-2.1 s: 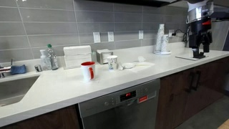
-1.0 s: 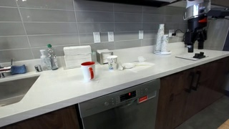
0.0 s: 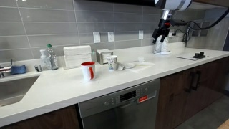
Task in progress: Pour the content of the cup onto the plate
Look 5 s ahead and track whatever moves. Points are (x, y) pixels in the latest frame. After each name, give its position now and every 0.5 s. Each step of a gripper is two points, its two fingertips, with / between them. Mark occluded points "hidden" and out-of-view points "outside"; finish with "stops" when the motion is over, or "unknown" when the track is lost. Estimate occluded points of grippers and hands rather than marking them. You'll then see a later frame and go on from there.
gripper: (161, 43)/(154, 44) (155, 49)/(149, 50) (155, 49)/(149, 50) (151, 53)/(145, 54) (149, 56)/(143, 57) (147, 58)/(144, 59) (146, 59)/(144, 60) (145, 60)/(143, 61) (144, 61)/(144, 61) (145, 60)/(144, 60) (143, 57)/(142, 57)

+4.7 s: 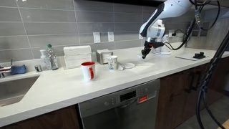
small white cup: (141, 57) (137, 56) (135, 56) (133, 56) (131, 56) (130, 57) (130, 57) (129, 57) (130, 56) (131, 55) (131, 53)
gripper: (144, 58)/(144, 59) (142, 57)/(142, 57) (139, 56)/(139, 56) (139, 56)/(139, 56) (136, 54)/(136, 55) (135, 54)/(135, 54) (134, 54)/(134, 55) (132, 54)/(133, 54) (132, 52)/(132, 53) (132, 50)/(133, 51) (132, 48)/(133, 48)

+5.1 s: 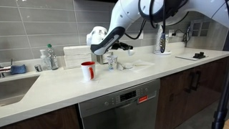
small white cup: (131, 52) (132, 51) (132, 49) (132, 48) (133, 47) (133, 46) (132, 44) (132, 43) (133, 44) (134, 45) (137, 49)
gripper: (132, 47)/(132, 47) (132, 45)/(133, 46) (132, 44)/(133, 44) (131, 43)/(132, 43) (132, 42)/(132, 42) (132, 42)/(132, 42) (130, 39)/(131, 39) (130, 38)/(130, 38) (131, 39)/(132, 39) (135, 40)/(136, 41) (138, 44)/(139, 45)

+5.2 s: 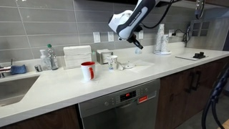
small white cup: (138, 51) (144, 53) (146, 54) (146, 55) (145, 56) (144, 57) (144, 58) (145, 59) stops
gripper: (142, 47)/(142, 48) (150, 51)/(151, 52) (150, 52)/(150, 53) (152, 54)/(152, 54) (150, 56)/(150, 57) (149, 58)/(148, 58) (148, 59)/(148, 60) (149, 61)/(149, 61) (150, 61)/(149, 61) (151, 57)/(148, 59) (154, 52)/(149, 52)

